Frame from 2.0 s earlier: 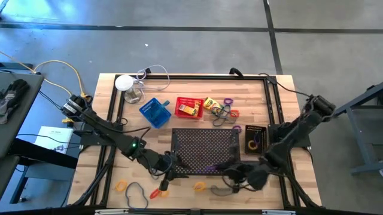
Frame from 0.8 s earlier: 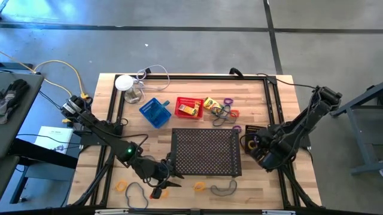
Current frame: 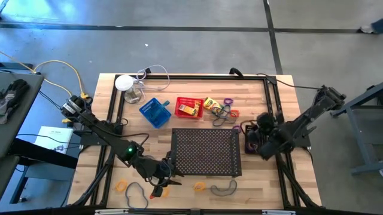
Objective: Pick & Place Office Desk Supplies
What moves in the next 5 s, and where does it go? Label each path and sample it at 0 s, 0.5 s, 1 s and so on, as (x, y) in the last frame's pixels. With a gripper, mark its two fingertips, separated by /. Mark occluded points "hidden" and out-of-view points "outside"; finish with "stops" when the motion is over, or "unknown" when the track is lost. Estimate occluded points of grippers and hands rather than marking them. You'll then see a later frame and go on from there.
teal rubber band: (224, 115) (224, 115) (224, 115) (224, 115) (224, 115) (222, 114) (221, 114) (212, 125) (199, 136) (194, 140) (193, 141)
robot's left gripper: (184, 177)/(182, 184) (183, 178)/(181, 185) (182, 179)/(180, 186) (182, 179)/(180, 186) (181, 179)/(179, 186) (181, 179)/(179, 186) (182, 177)/(180, 184) (182, 166)/(181, 173) (182, 145)/(183, 153) (188, 146)/(188, 154) (190, 141)/(190, 148)
robot's right gripper: (251, 121)/(258, 116) (237, 103)/(242, 98) (227, 106)/(231, 102) (224, 110)/(227, 106) (222, 111)/(225, 107) (222, 111)/(224, 108) (223, 107)/(223, 107) (206, 102)/(206, 102) (195, 126)/(195, 126) (192, 134)/(192, 134) (192, 135)/(192, 134)

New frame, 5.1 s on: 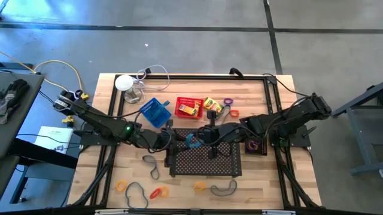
teal rubber band: (193, 141) (193, 141) (189, 140) (176, 130) (157, 108) (158, 110) (159, 113) (159, 116) hidden hidden hidden
robot's left gripper: (190, 140)/(190, 147) (191, 142)/(191, 142) (191, 142)/(191, 142) (171, 129)/(171, 129) (157, 101)/(157, 101) (153, 105)/(153, 105) (156, 114)/(156, 114) (159, 119)/(159, 119) (160, 124)/(160, 124) stops
robot's right gripper: (192, 134)/(192, 134) (192, 135)/(192, 134) (194, 144)/(195, 137) (203, 162)/(204, 150) (205, 169)/(206, 159) (207, 173)/(207, 163) (207, 173)/(207, 163) (206, 175)/(206, 165) (202, 177)/(202, 167) stops

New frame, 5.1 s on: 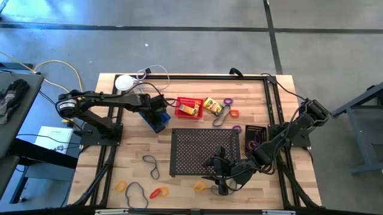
robot's left gripper: (159, 123)/(160, 125) (155, 122)/(157, 124) (160, 109)/(162, 112) (166, 107)/(167, 109) (165, 105)/(167, 108) (163, 105)/(165, 108) (161, 106)/(162, 107) (160, 110)/(160, 110) (154, 119)/(155, 119) (153, 118)/(154, 120) (152, 112)/(153, 116)

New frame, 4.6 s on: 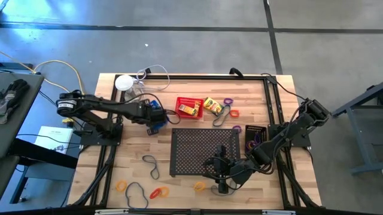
robot's left gripper: (153, 114)/(154, 117) (150, 112)/(151, 117) (150, 109)/(151, 114) (149, 140)/(148, 145) (149, 174)/(147, 180) (154, 191)/(152, 197) (155, 199)/(154, 204) (156, 198)/(154, 203) (157, 195)/(156, 200) (155, 191)/(155, 196) (156, 194)/(156, 194)
robot's right gripper: (203, 176)/(203, 166) (203, 176)/(203, 166) (203, 176)/(203, 166) (203, 176)/(203, 166) (203, 176)/(203, 166) (204, 177)/(203, 167) (202, 186)/(200, 175) (204, 192)/(202, 182) (205, 194)/(203, 183) (206, 195)/(203, 184) (208, 198)/(204, 188)

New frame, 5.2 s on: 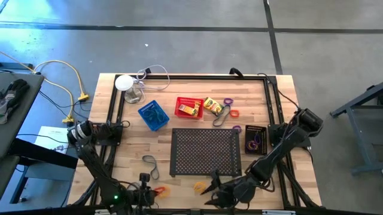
red rubber band: (159, 191) (182, 204) (186, 203) (189, 201) (189, 202) (196, 192) (220, 164) (241, 155) (246, 149) (250, 145) hidden
robot's left gripper: (159, 193)/(159, 194) (182, 207)/(182, 207) (189, 202)/(189, 203) (189, 204)/(189, 205) (190, 203)/(190, 204) (189, 201)/(187, 206) (173, 176)/(173, 182) (168, 167)/(167, 172) (161, 156)/(161, 161) (162, 152)/(162, 157) (160, 154)/(159, 159)
robot's right gripper: (205, 204)/(202, 195) (196, 208)/(194, 204) (194, 203)/(192, 195) (193, 202)/(190, 193) (192, 200)/(192, 200) (199, 191)/(199, 191) (225, 165)/(225, 164) (244, 154)/(244, 154) (262, 140)/(262, 140) (261, 140)/(261, 140) (257, 139)/(258, 138)

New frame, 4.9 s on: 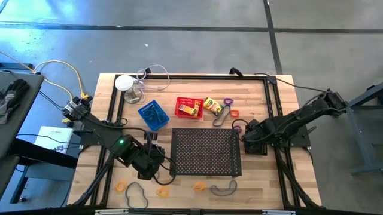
orange-red rubber band: (235, 113) (235, 113) (235, 113) (235, 113) (235, 113) (235, 113) (235, 113) (235, 113) (235, 113) (245, 116) (251, 138)
robot's left gripper: (160, 154)/(159, 158) (162, 155)/(162, 160) (156, 163)/(155, 168) (155, 168)/(154, 173) (156, 167)/(156, 172) (155, 167)/(155, 172) (155, 167)/(155, 172) (157, 168)/(157, 172) (157, 168)/(157, 173) (157, 168)/(157, 173) (160, 170)/(160, 175)
robot's right gripper: (258, 139)/(258, 139) (253, 142)/(259, 137) (255, 144)/(261, 138) (249, 113)/(256, 109) (236, 103)/(243, 99) (233, 108)/(240, 104) (234, 113)/(240, 109) (234, 115)/(239, 111) (238, 111)/(238, 111) (249, 114)/(249, 114) (258, 134)/(258, 134)

